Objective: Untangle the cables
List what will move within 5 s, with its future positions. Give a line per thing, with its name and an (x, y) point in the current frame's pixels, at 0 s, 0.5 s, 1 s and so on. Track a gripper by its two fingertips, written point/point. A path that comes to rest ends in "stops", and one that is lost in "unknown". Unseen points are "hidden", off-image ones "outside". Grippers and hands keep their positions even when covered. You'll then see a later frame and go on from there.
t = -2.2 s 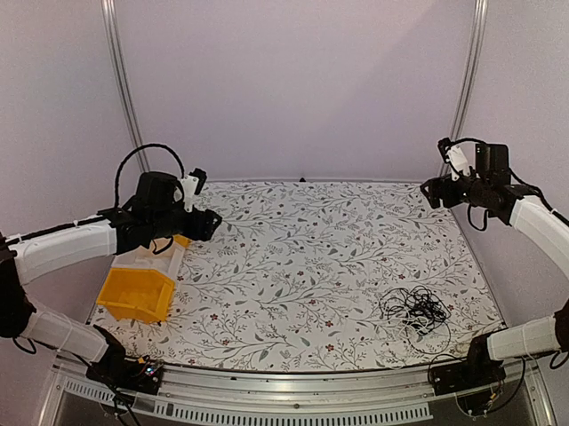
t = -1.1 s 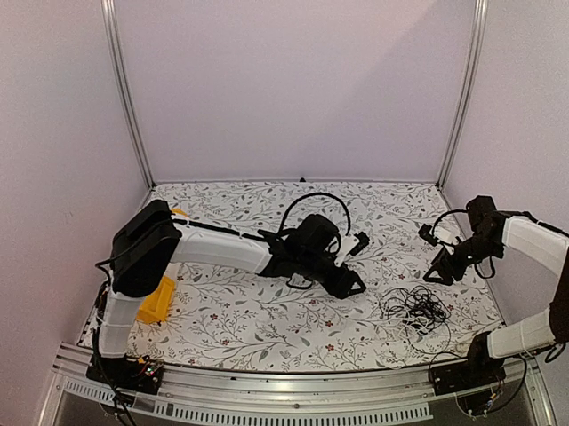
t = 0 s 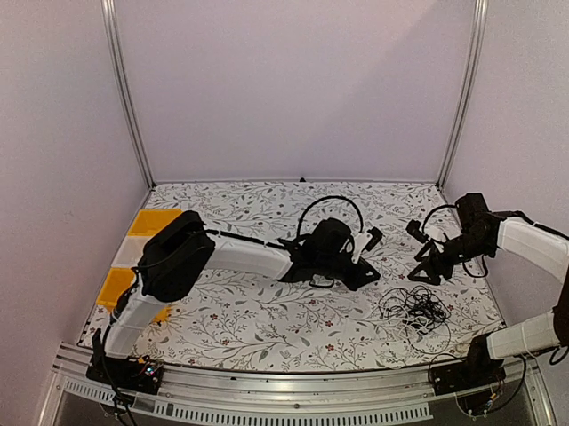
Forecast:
thin white cable: (398, 311) (383, 285) (336, 221) (305, 202) (278, 198) (232, 192) (186, 185) (153, 202) (156, 217) (161, 225) (164, 227)
thin white cable: (405, 318) (396, 313) (367, 304) (353, 301) (347, 301) stops
robot's left gripper: (377, 274)/(378, 275) (363, 220)/(363, 220) (325, 155)/(325, 155) (257, 78)/(258, 79) (255, 126)/(255, 126) (201, 139)/(202, 139) (158, 124)/(159, 124) (133, 135)/(134, 135) (143, 172)/(143, 172) (154, 192)/(155, 191) (160, 212)/(160, 212)
robot's right gripper: (409, 277)/(417, 259) (374, 278)/(378, 260) (367, 286)/(368, 279) (370, 291)/(372, 286) (373, 277)/(379, 260) (378, 277)/(386, 260) (380, 283)/(389, 265) (381, 285)/(390, 266) (381, 289)/(391, 270) stops

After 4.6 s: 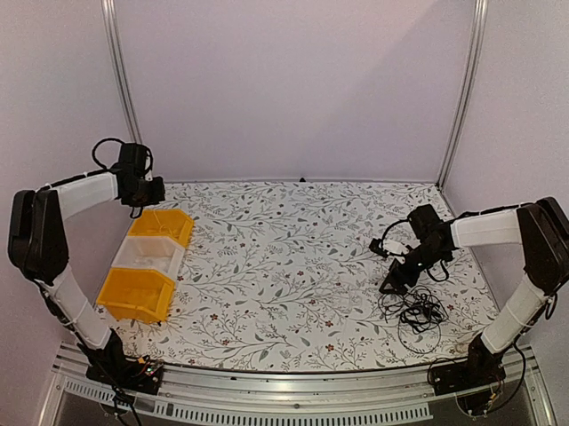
robot's left gripper: (157, 196)/(157, 196) (162, 219)/(162, 219) (155, 224)/(167, 221) (158, 192)/(180, 188) (179, 206)/(198, 208) (198, 238)/(211, 245) (201, 239)/(207, 242) (199, 234)/(200, 234) (163, 215)/(163, 216) (164, 227)/(165, 228) (161, 227)/(168, 229)

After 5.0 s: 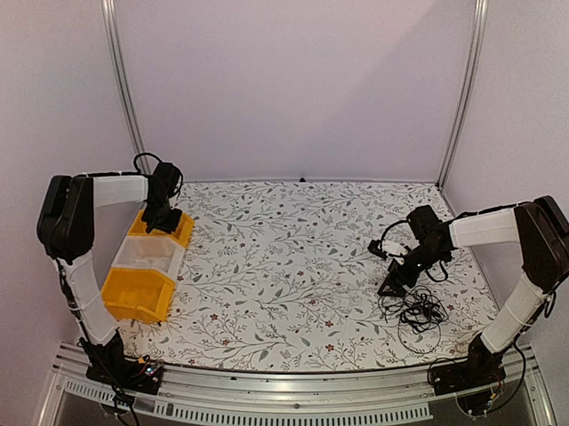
thin white cable: (347, 301) (347, 301) (347, 301) (347, 301) (348, 299) (352, 287) (357, 275) (370, 237) (403, 156) (430, 67) (387, 195)
robot's left gripper: (160, 226)/(168, 229) (158, 206)/(176, 211) (239, 219)/(255, 228) (311, 277)/(324, 285) (305, 289)/(317, 295) (318, 282)/(329, 288) (325, 293)/(332, 296) (340, 291)/(341, 291) (350, 288)/(350, 288) (350, 287)/(351, 288) (333, 266)/(344, 271)
robot's right gripper: (380, 293)/(391, 270) (380, 292)/(391, 269) (395, 260)/(408, 237) (388, 282)/(394, 260) (361, 312)/(362, 287) (354, 310)/(354, 294) (360, 274)/(360, 273) (386, 178)/(386, 178) (423, 71)/(423, 70) (442, 25)/(442, 24) (399, 156)/(399, 155)

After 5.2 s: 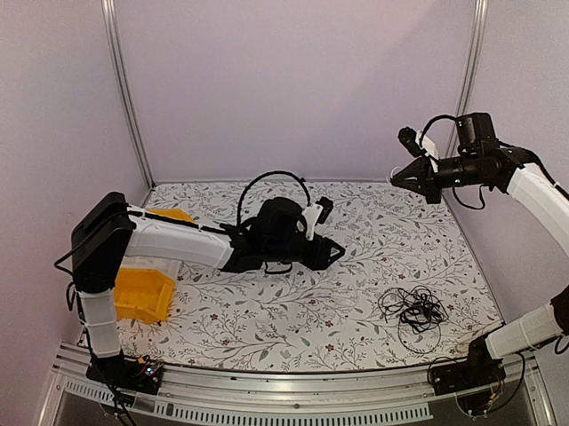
thin white cable: (372, 240) (367, 244) (367, 244) (361, 249) (350, 260) (318, 262) (253, 240) (184, 225) (156, 221) (157, 226) (158, 227)
robot's left gripper: (331, 246)/(344, 252) (346, 221)/(362, 234) (376, 202)/(392, 215) (383, 217)/(384, 217) (358, 227)/(358, 228) (322, 207)/(323, 207) (249, 190)/(250, 190) (176, 187)/(177, 187) (147, 201)/(147, 201) (161, 206)/(161, 206) (162, 222)/(163, 222)
robot's right gripper: (393, 181)/(393, 181) (380, 185)/(380, 185) (376, 188)/(376, 188) (376, 191)/(376, 190) (393, 178)/(395, 175) (391, 204)/(394, 198) (390, 229)/(395, 220) (389, 235)/(394, 226) (389, 238)/(394, 228) stops

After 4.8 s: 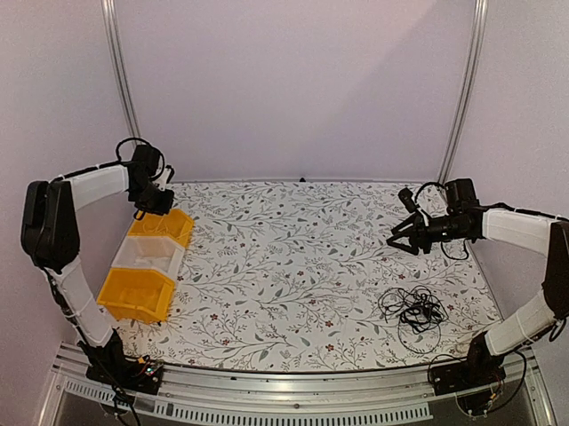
robot's left gripper: (165, 210)/(166, 211) (158, 231)/(159, 231) (159, 230)/(164, 230) (155, 193)/(175, 195) (273, 244)/(289, 251) (305, 272)/(319, 275) (319, 270)/(331, 272) (333, 268)/(342, 270) (333, 271)/(336, 271) (285, 264)/(286, 264) (225, 199)/(226, 199)
robot's right gripper: (389, 242)/(394, 232) (387, 245)/(392, 236) (387, 246)/(392, 236) (384, 249)/(389, 239) (356, 285)/(358, 269) (350, 303)/(352, 287) (345, 298)/(345, 296) (345, 297)/(345, 295) stops

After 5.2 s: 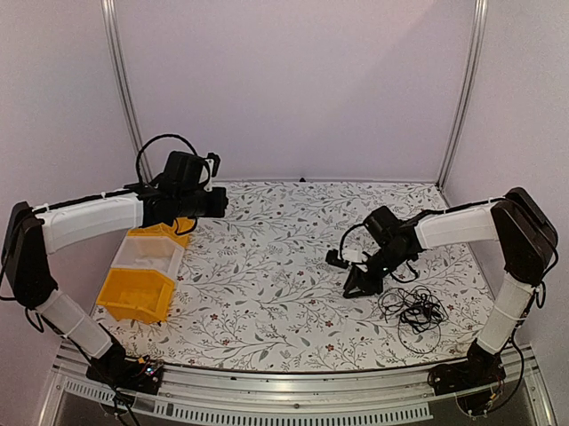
robot's left gripper: (226, 202)/(226, 202) (227, 221)/(227, 221) (228, 224)/(229, 224) (229, 225)/(229, 225) (228, 226)/(229, 226) (229, 229)/(229, 229) (227, 229)/(228, 229) (162, 200)/(163, 200) (185, 203)/(197, 204) (282, 220)/(299, 243) (311, 214)/(326, 239)
robot's right gripper: (345, 296)/(346, 288) (303, 277)/(305, 263) (282, 291)/(286, 279) (288, 287)/(291, 278) (287, 279)/(290, 271) (283, 278)/(286, 265) (288, 278)/(288, 277) (353, 227)/(354, 227) (353, 226)/(353, 226) (338, 210)/(338, 209) (334, 211)/(335, 210)

